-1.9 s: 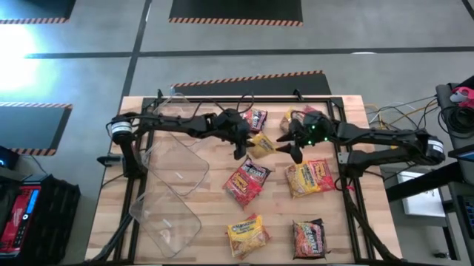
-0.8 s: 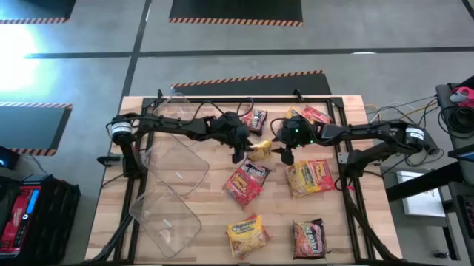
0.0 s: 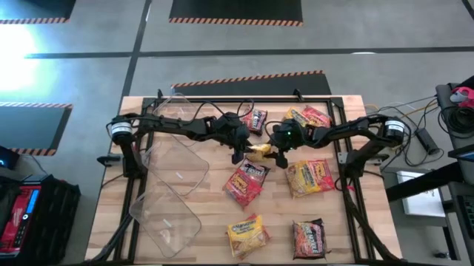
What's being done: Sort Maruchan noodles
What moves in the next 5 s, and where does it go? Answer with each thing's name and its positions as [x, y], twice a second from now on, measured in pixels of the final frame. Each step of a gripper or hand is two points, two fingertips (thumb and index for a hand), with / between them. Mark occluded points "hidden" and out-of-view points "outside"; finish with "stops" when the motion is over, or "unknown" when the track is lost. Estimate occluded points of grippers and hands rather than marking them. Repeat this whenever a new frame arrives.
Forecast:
yellow noodle packet: [258, 152] [258, 152] [258, 151] [261, 149] [265, 146] [266, 146] [264, 147] [261, 147] [261, 147] [262, 146] [246, 137]
hand on the right: outside outside outside outside outside outside outside [23, 189]/[33, 184] [42, 89]/[52, 84] [41, 28]/[51, 26] outside
robot's left gripper: [253, 148]/[253, 151] [253, 148]/[253, 151] [254, 147]/[255, 150] [254, 143]/[254, 150] [264, 137]/[263, 145] [265, 139]/[265, 147] [264, 143]/[264, 151] [261, 146]/[261, 153] [260, 148]/[260, 153] [259, 147]/[259, 151] [252, 130]/[253, 135]
robot's right gripper: [263, 156]/[263, 148] [263, 156]/[262, 152] [263, 156]/[263, 153] [266, 155]/[266, 152] [274, 153]/[274, 150] [272, 148]/[272, 146] [269, 152]/[269, 150] [265, 150]/[266, 149] [269, 153]/[269, 149] [277, 154]/[277, 148] [283, 154]/[284, 149]

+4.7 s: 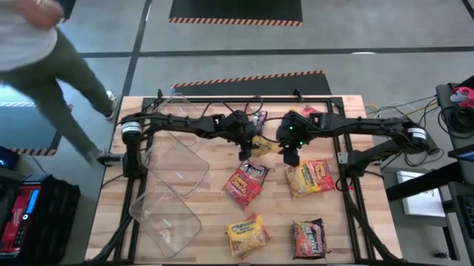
yellow noodle packet: [262, 146] [236, 131] [210, 115] [187, 103] [183, 103] [180, 103] [182, 105] [181, 106] [180, 106] [176, 106] [175, 107]
robot's left gripper: [257, 141]/[258, 145] [243, 120]/[245, 125] [202, 103]/[206, 106] [181, 104]/[186, 106] [178, 105]/[182, 107] [176, 105]/[181, 107] [178, 107]/[183, 109] [175, 108]/[181, 110] [170, 106]/[179, 108] [170, 97]/[179, 100] [203, 120]/[210, 126]

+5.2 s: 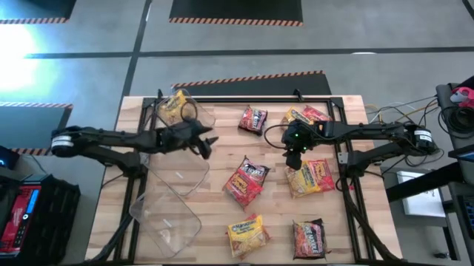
robot's left gripper: [213, 129]/[219, 136] [233, 151]/[234, 159] [231, 161]/[232, 169] [229, 167]/[229, 174] [230, 172]/[232, 178] [232, 171]/[233, 179] [231, 172]/[233, 179] [231, 172]/[232, 180] [231, 172]/[232, 180] [230, 178]/[231, 185] [231, 178]/[232, 184]
robot's right gripper: [283, 155]/[284, 150] [283, 155]/[284, 150] [283, 155]/[284, 150] [282, 155]/[284, 150] [273, 149]/[277, 147] [273, 150]/[277, 149] [261, 166]/[264, 164] [249, 189]/[250, 187] [249, 198]/[251, 196] [255, 195]/[257, 193] [256, 194]/[257, 191]

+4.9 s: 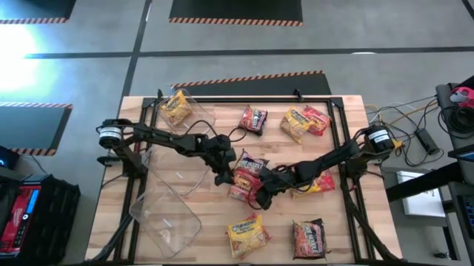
red noodle packet: [245, 185] [245, 184] [246, 183] [247, 182] [247, 182] [250, 180] [243, 157] [216, 141] [194, 145] [181, 150] [176, 151]
robot's left gripper: [233, 177]/[234, 184] [230, 178]/[233, 183] [230, 179]/[235, 182] [239, 182]/[244, 185] [239, 181]/[243, 183] [242, 178]/[244, 181] [238, 155]/[240, 159] [210, 141]/[213, 144] [187, 146]/[189, 149] [174, 153]/[177, 156] [169, 152]/[172, 155]
robot's right gripper: [256, 194]/[257, 191] [255, 191]/[257, 189] [257, 189]/[258, 186] [257, 188]/[258, 186] [257, 188]/[258, 186] [263, 184]/[264, 180] [269, 167]/[270, 162] [276, 148]/[279, 144] [281, 142]/[283, 138] [286, 136]/[288, 132] [287, 134]/[289, 130]

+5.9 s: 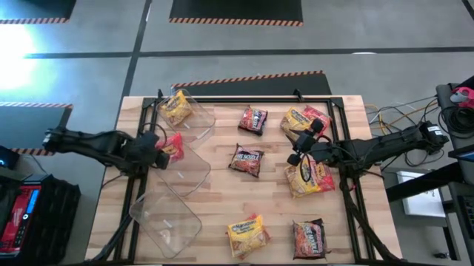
black fire noodle packet: [246, 160] [246, 160] [246, 160] [246, 160] [246, 160] [246, 160] [246, 160] [246, 161] [249, 163] [256, 167] [258, 169]
robot's left gripper: [163, 152]/[167, 154] [163, 149]/[169, 150] [162, 149]/[170, 151] [159, 140]/[168, 142] [183, 136]/[191, 140] [213, 143]/[222, 152] [232, 142]/[238, 150] [235, 149]/[242, 154] [235, 151]/[243, 156] [246, 156]/[252, 160] [247, 157]/[254, 161]
robot's right gripper: [286, 135]/[289, 131] [286, 135]/[289, 131] [286, 135]/[289, 131] [286, 135]/[289, 131] [286, 135]/[289, 131] [286, 135]/[289, 131] [286, 135]/[289, 131] [286, 135]/[288, 131] [282, 132]/[285, 128] [273, 145]/[275, 142] [271, 150]/[273, 146]

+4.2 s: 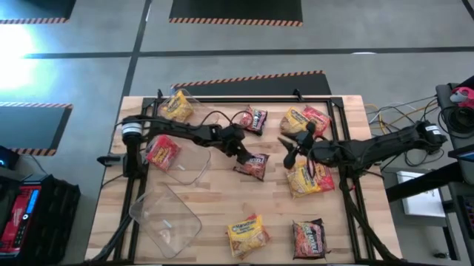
black fire noodle packet: [252, 165] [258, 168] [258, 169] [258, 170] [259, 170] [260, 168] [263, 166] stops
robot's left gripper: [241, 155]/[247, 159] [248, 156]/[254, 161] [248, 159]/[254, 164] [249, 159]/[255, 165] [250, 159]/[256, 164] [251, 158]/[256, 164] [249, 158]/[254, 162] [250, 157]/[257, 160] [252, 157]/[259, 159] [256, 158]/[263, 159] [256, 158]/[262, 159]
robot's right gripper: [278, 138]/[280, 134] [273, 149]/[274, 145] [272, 151]/[273, 147] [267, 159]/[269, 157] [267, 168]/[268, 167] [271, 169]/[272, 168] stops

